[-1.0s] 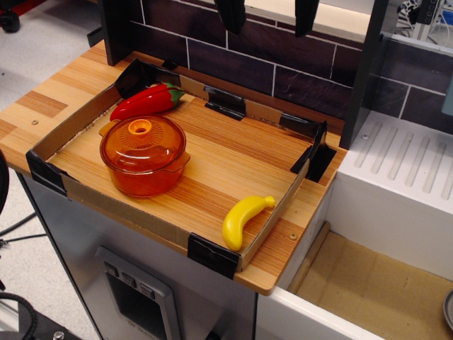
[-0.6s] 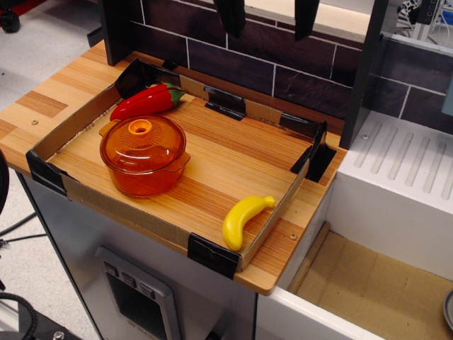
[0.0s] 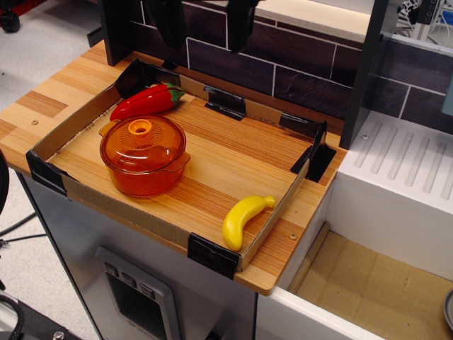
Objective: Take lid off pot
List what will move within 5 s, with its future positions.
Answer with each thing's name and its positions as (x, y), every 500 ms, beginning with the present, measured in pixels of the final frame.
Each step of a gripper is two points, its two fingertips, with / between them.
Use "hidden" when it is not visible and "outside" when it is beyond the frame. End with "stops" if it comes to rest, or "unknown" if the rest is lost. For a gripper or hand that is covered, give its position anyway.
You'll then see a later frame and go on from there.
orange transparent pot lid: (143, 143) (143, 143) (143, 143) (143, 143) (143, 143) (148, 122) (154, 86) (207, 110) (247, 130) (246, 144) (245, 153)
black robot gripper: (175, 49)/(236, 52) (125, 59)/(183, 64) (107, 86)/(160, 93) (104, 113)/(153, 123) (115, 129)/(154, 140) (129, 111)/(156, 116) (134, 72)/(162, 75) (190, 97)/(220, 101) (231, 118)/(260, 122) (223, 120)/(266, 127) (218, 114)/(272, 122)

